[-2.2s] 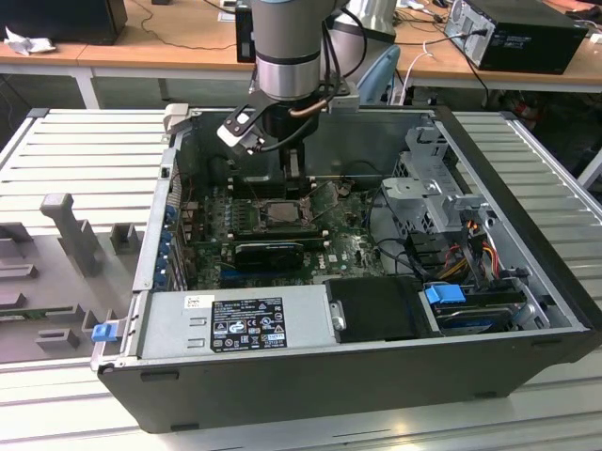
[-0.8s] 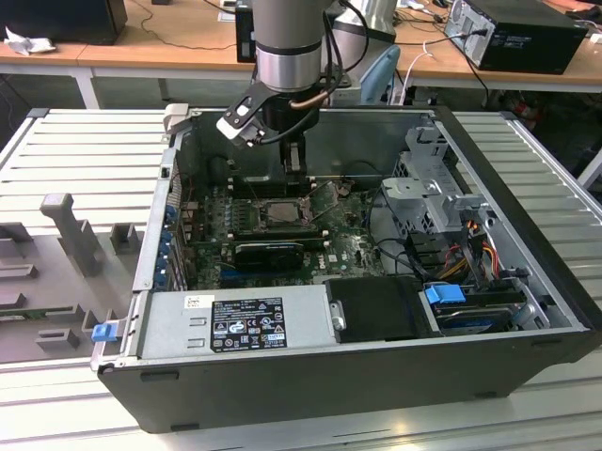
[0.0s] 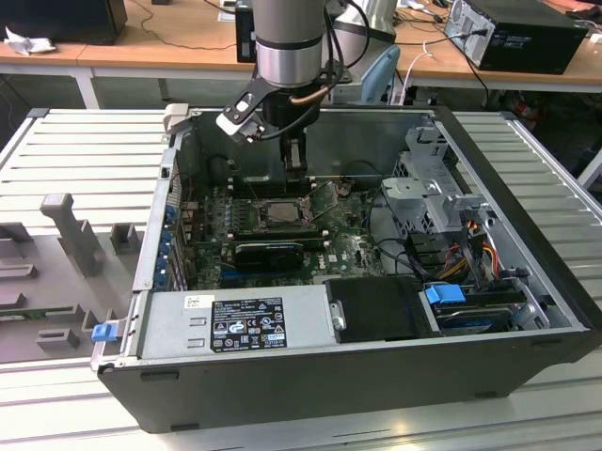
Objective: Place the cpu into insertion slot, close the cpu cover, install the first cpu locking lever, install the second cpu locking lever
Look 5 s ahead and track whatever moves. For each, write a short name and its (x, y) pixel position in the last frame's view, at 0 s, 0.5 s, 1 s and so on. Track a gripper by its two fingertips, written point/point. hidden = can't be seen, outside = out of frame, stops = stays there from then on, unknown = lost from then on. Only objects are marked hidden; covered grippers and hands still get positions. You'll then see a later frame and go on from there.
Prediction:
gripper: (293, 192)/(293, 192) (294, 192)/(294, 192) (295, 189)/(295, 189) (296, 189)/(296, 189) (297, 189)/(297, 189) (298, 189)/(298, 189) (305, 189)/(305, 188) (315, 188)/(315, 188) (328, 188)/(328, 188) (337, 188)/(337, 188) (342, 192)/(341, 191)

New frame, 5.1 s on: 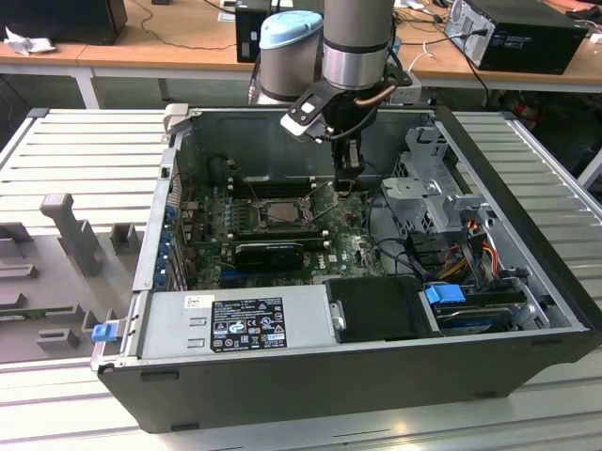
metal CPU socket cover: (323, 199) (323, 199) (323, 199) (321, 198) (318, 196) (312, 194) (304, 194) (290, 205) (284, 211) stops
gripper: (343, 192)/(343, 192) (348, 193)/(348, 193) (349, 195)/(349, 195) (345, 196)/(345, 196) (338, 196)/(338, 196) (330, 196)/(330, 196) (317, 196)/(317, 196) (306, 197)/(306, 197) (302, 202)/(302, 202) (294, 205)/(294, 204) (287, 205)/(287, 205)

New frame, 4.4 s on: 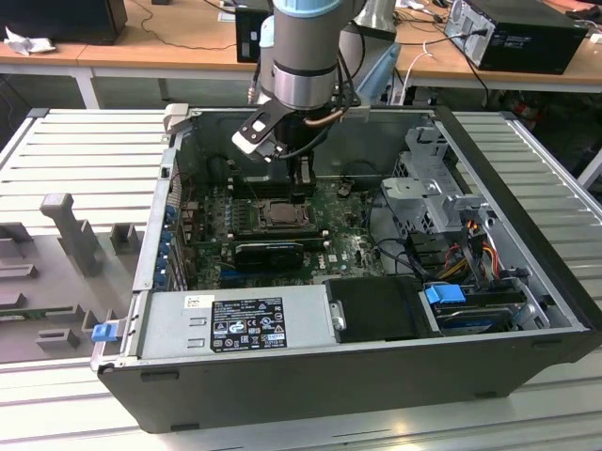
gripper: (296, 205)/(296, 204) (288, 205)/(288, 205) (285, 205)/(285, 205) (284, 205)/(284, 204) (284, 203)/(284, 203) (284, 202)/(284, 202) (284, 201)/(284, 201) (284, 200)/(284, 199) (285, 197)/(285, 196) (285, 195)/(285, 195) (285, 191)/(285, 191)

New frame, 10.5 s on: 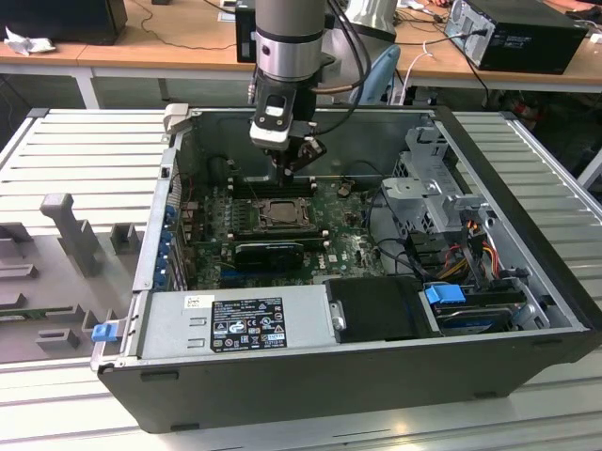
gripper: (285, 186)/(284, 185) (284, 185)/(284, 185) (284, 185)/(284, 185) (284, 185)/(284, 185) (284, 185)/(283, 185) (283, 185)/(283, 185) (283, 185)/(283, 185) (283, 186)/(282, 186) (277, 186)/(276, 186) (260, 186)/(260, 186) (242, 187)/(241, 187)

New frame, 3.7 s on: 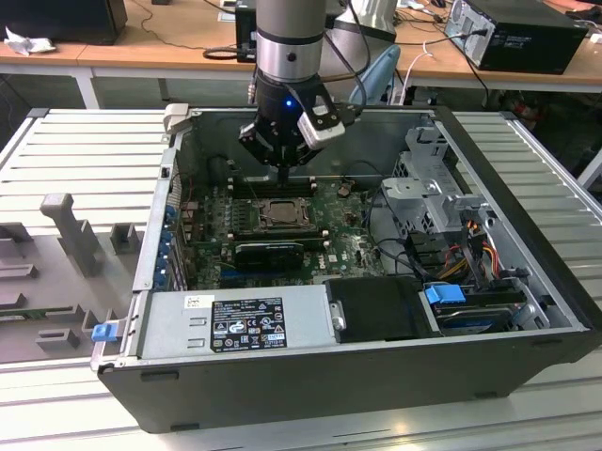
metal CPU locking lever: (247, 185) (247, 185) (247, 185) (247, 185) (247, 185) (249, 185) (251, 184) (253, 183) (264, 187) (277, 191) (277, 191)
gripper: (283, 186)/(282, 186) (270, 186)/(269, 186) (252, 186)/(252, 186) (239, 187)/(238, 187) (234, 186)/(234, 186) (234, 182)/(233, 182) (235, 179)/(235, 179) (244, 178)/(244, 178) (261, 178)/(260, 178) (275, 176)/(275, 176) (275, 175)/(275, 175)

